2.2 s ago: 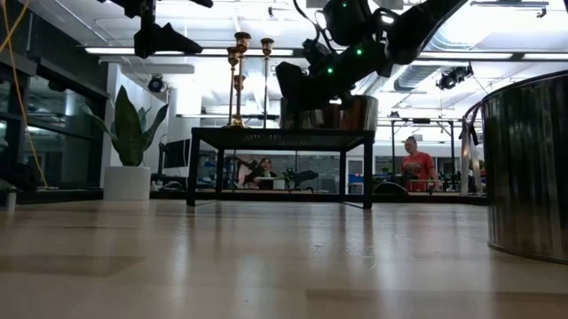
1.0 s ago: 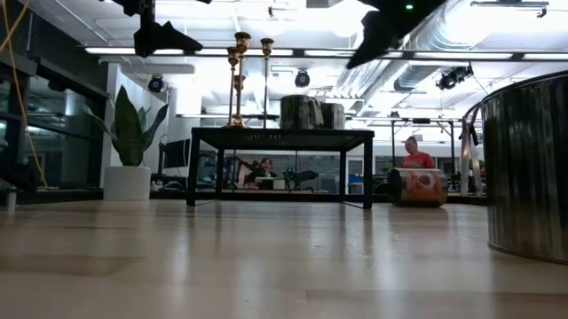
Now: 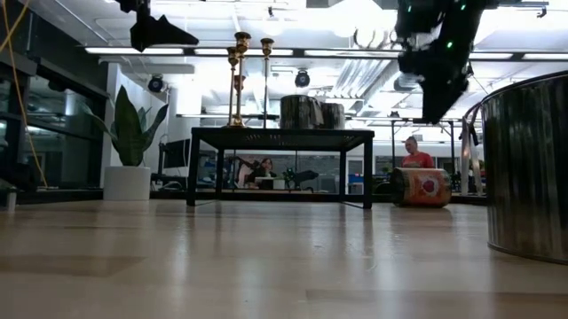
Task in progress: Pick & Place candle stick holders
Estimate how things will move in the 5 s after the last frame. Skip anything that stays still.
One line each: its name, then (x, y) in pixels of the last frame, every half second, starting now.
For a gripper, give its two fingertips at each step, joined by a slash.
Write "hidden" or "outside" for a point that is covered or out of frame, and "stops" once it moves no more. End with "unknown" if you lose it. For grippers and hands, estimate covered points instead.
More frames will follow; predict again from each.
metal can with orange label: (422, 188) (422, 188) (422, 188) (414, 188) (406, 188) (409, 188) (421, 188) (433, 188) (417, 187) (431, 187) (425, 187)
robot's right gripper: (426, 122)/(432, 122) (413, 140)/(433, 142) (431, 147)/(431, 146) (439, 173)/(424, 167) (419, 184)/(407, 179) (442, 181)/(428, 183) (458, 176)/(443, 184) (455, 184)/(438, 191) (432, 186)/(420, 193) (453, 185)/(435, 193) (456, 193)/(436, 203)

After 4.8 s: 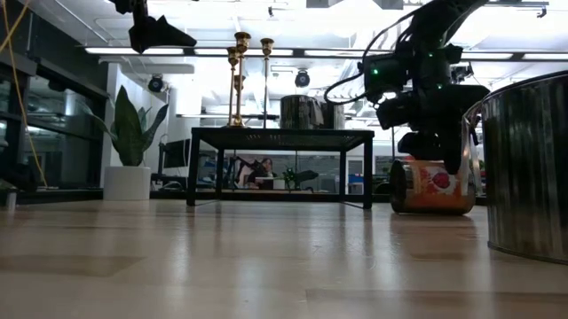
metal can with orange label: (432, 187) (414, 187) (411, 186) (430, 184) (449, 183) (455, 184) (462, 186) (466, 187) (469, 187) (467, 187) (458, 187)
robot's left gripper: (196, 41)/outside (196, 41)/outside (196, 43)/(200, 3) stops
robot's right gripper: (460, 191)/(440, 199) (445, 198)/(426, 208) (449, 199)/(427, 209) (447, 191)/(426, 203) (469, 166)/(444, 171) (490, 148)/(466, 152) (478, 144)/(463, 145) (486, 134)/(497, 142) (486, 147)/(502, 161) (483, 158)/(500, 173) (473, 158)/(483, 169)

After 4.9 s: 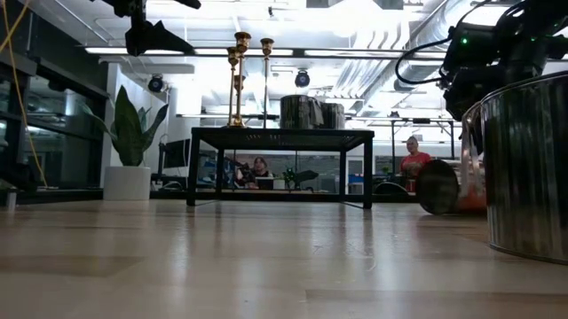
metal can with orange label: (460, 187) (453, 187) (448, 187) (443, 187) (436, 187) (431, 187) (427, 187) (425, 187) (430, 187) (434, 187) (435, 187)
robot's right gripper: (473, 157)/(484, 169) (476, 162)/(480, 166) (477, 164)/(477, 164) (477, 159)/(478, 159) (460, 132)/(459, 148) (422, 120)/(414, 134) (443, 130)/(423, 134) (450, 145)/(426, 143) (442, 145)/(423, 139) (435, 140)/(417, 142) (429, 141)/(414, 140)

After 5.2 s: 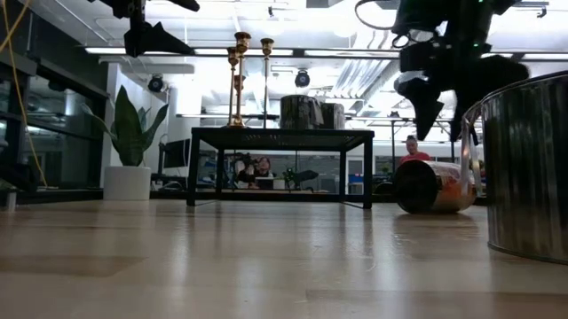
metal can with orange label: (435, 187) (435, 187) (435, 187) (435, 187) (436, 187) (437, 187) (440, 185) (444, 158) (431, 113) (391, 93) (369, 99)
robot's right gripper: (447, 142)/(419, 141) (475, 139)/(432, 140) (477, 136)/(433, 142) (467, 145)/(423, 151) (463, 165)/(424, 166) (458, 199)/(417, 195) (464, 208)/(426, 206) (461, 180)/(437, 182) (451, 112)/(436, 123) (414, 103)/(393, 98) (382, 95)/(351, 86)

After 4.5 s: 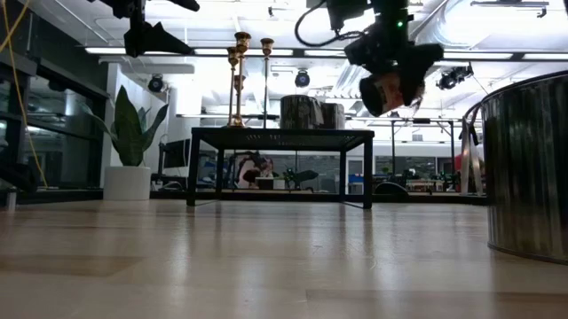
metal can with orange label: (391, 93) (369, 99) (347, 105) (344, 108) (342, 111) (335, 112) (335, 111) (340, 111) (343, 111) (344, 112) (339, 112)
robot's right gripper: (414, 103)/(393, 98) (382, 95)/(351, 86) (367, 104)/(334, 98) (363, 114)/(331, 109) (364, 119)/(330, 109) (357, 121)/(324, 110) (358, 119)/(326, 107) (362, 121)/(329, 110) (367, 121)/(329, 119) (365, 123)/(328, 120) (361, 124)/(323, 122)

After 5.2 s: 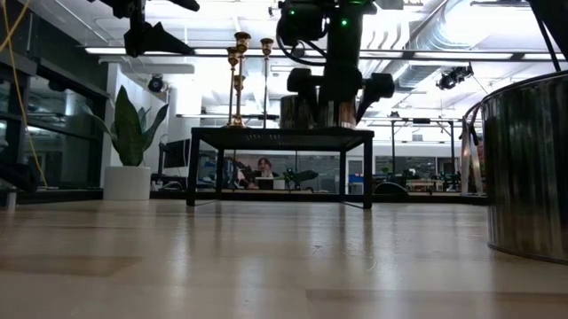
robot's right gripper: (357, 125)/(319, 123) (357, 123)/(319, 119) (360, 114)/(323, 113) (357, 118)/(320, 115) (356, 121)/(318, 118) (350, 125)/(312, 119) (357, 122)/(320, 120) (363, 120)/(327, 121) (356, 122)/(319, 121) stops

